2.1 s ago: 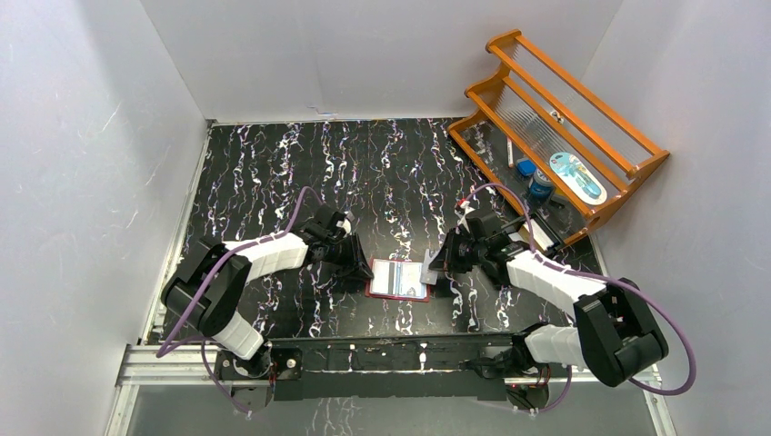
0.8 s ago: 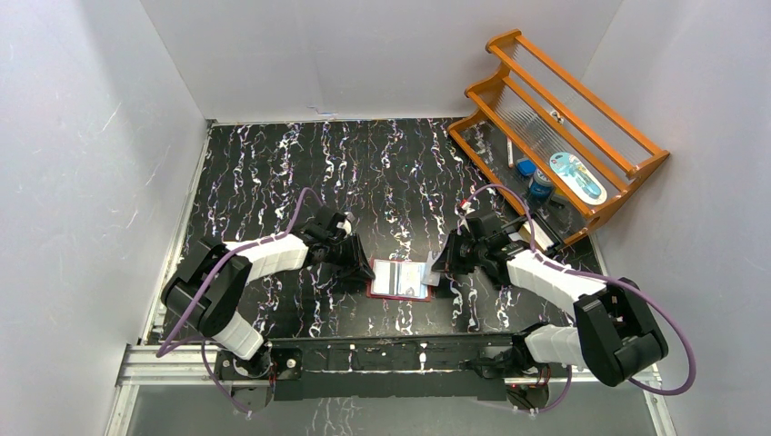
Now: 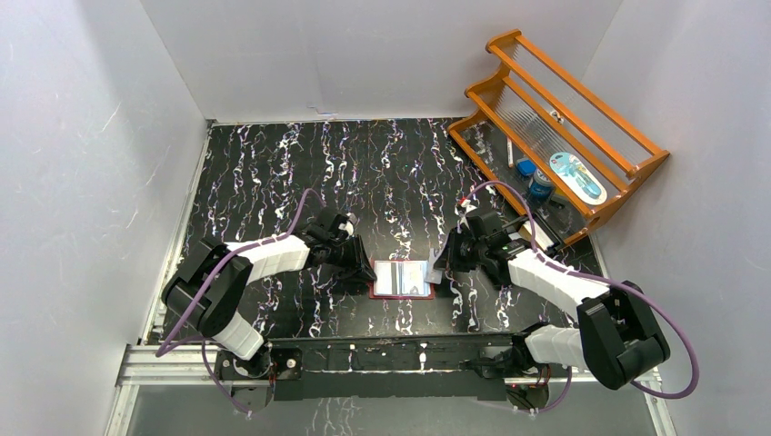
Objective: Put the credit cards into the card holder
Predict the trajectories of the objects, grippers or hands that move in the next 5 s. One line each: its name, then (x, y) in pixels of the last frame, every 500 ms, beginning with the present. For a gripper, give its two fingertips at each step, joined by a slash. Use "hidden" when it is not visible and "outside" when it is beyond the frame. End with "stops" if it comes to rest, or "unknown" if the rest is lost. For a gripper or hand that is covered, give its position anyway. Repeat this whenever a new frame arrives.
silver credit card: (435, 267) (431, 263) (426, 259) (437, 256) (439, 262) (436, 264) (427, 266) (419, 257) (408, 261) stops
robot's right gripper: (436, 265)/(436, 265) (423, 267)/(423, 267) (419, 261)/(419, 261) (438, 258)/(438, 258) (440, 260)/(440, 260) (433, 265)/(433, 265) (427, 262)/(427, 262) (419, 254)/(419, 254) (407, 259)/(407, 259) stops

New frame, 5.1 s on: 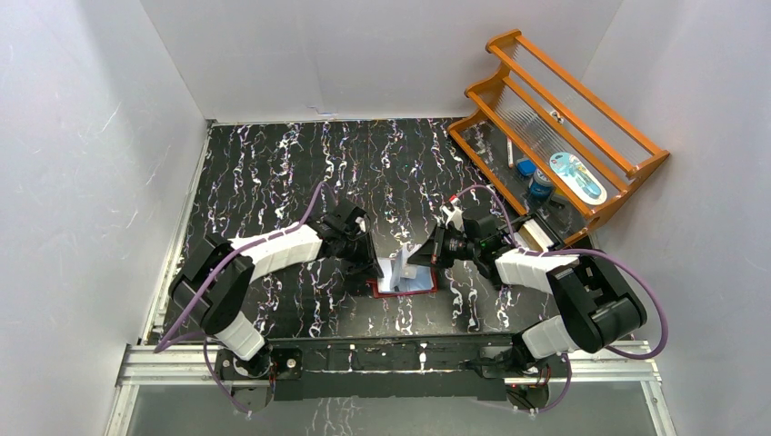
robot's left gripper: (377, 277)/(382, 275) (380, 268)/(382, 267) (395, 278)/(396, 278) (386, 278)/(389, 277) (374, 269)/(384, 266) (372, 279)/(377, 277) stops

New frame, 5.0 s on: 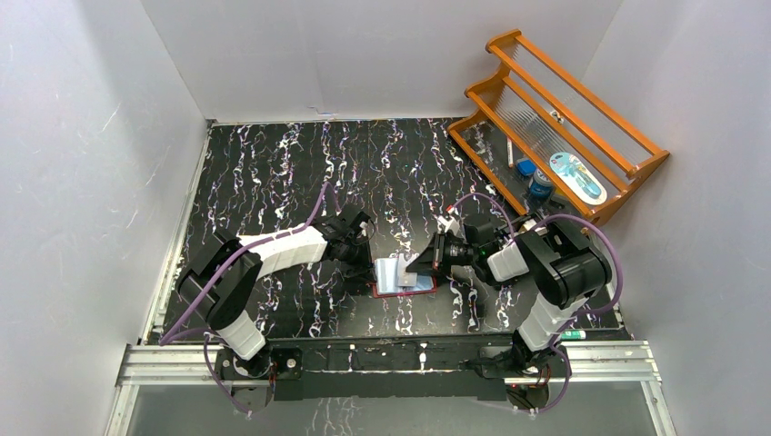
silver credit card: (407, 271) (405, 272) (400, 273) (400, 273) (401, 274) (394, 276) (392, 276) (392, 276) (392, 276) (388, 275) (384, 272)
robot's right gripper: (407, 267)/(407, 267) (407, 273)/(407, 273) (401, 273)/(401, 273) (397, 273)/(397, 273) (401, 264)/(410, 265) (403, 264)/(411, 265) (396, 271)/(401, 271) (402, 255)/(417, 257) (421, 262)/(438, 265) (417, 264)/(434, 268) (406, 257)/(419, 263)

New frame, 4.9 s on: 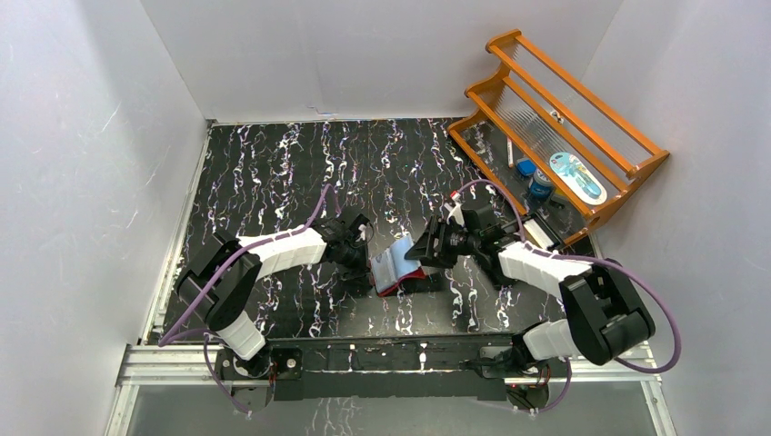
robot's left gripper: (371, 283)/(372, 283) (372, 283)/(373, 282) (371, 282)/(375, 281) (369, 278)/(376, 276) (370, 278)/(377, 277) (375, 277)/(378, 276) (383, 278)/(384, 278) (364, 271)/(369, 270) (370, 267)/(378, 273) (377, 276)/(383, 288) (378, 276)/(382, 287)
robot's right gripper: (405, 255)/(418, 262) (403, 249)/(414, 256) (394, 255)/(406, 261) (386, 262)/(399, 266) (384, 260)/(393, 263) (396, 257)/(396, 257) (397, 266)/(398, 266) stops

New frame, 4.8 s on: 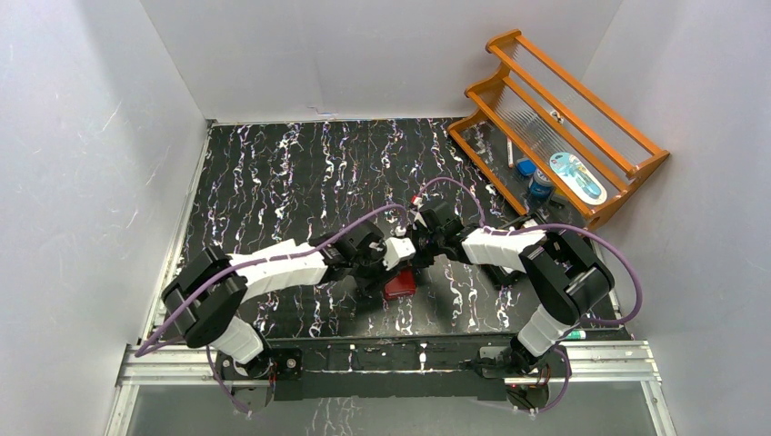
robot's left gripper: (377, 275)/(383, 287) (378, 278)/(381, 284) (373, 275)/(374, 276) (371, 274)/(372, 274) (377, 274)/(380, 275) (375, 267)/(382, 269) (377, 245)/(382, 245) (391, 251)/(395, 251) (389, 260)/(393, 260) stops
robot's right gripper: (394, 267)/(395, 267) (394, 267)/(395, 267) (391, 267)/(393, 267) (391, 268)/(392, 268) (390, 268)/(393, 268) (395, 265)/(399, 266) (390, 269)/(395, 270) (385, 277)/(390, 278) (382, 278)/(387, 279) (383, 279)/(384, 280) (389, 278)/(389, 278)

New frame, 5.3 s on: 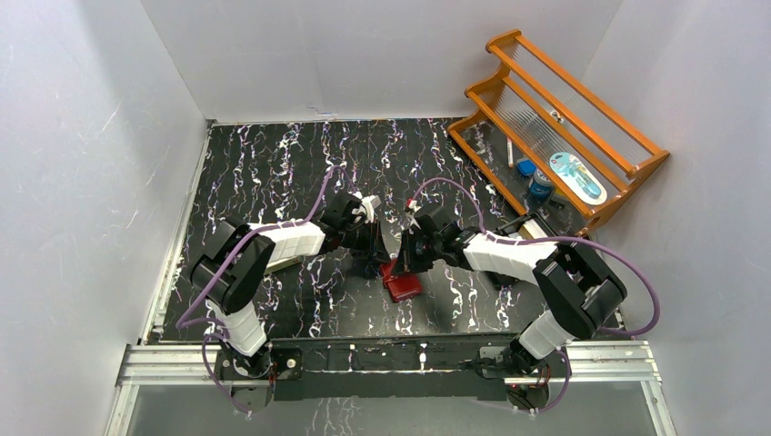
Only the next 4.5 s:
robot's left gripper: (386, 261)/(390, 260) (386, 261)/(390, 261) (388, 257)/(391, 258) (375, 248)/(382, 248) (364, 256)/(371, 255) (376, 258)/(381, 258) (378, 258)/(382, 258) (377, 258)/(382, 258) (381, 252)/(387, 251) (387, 270)/(389, 270)

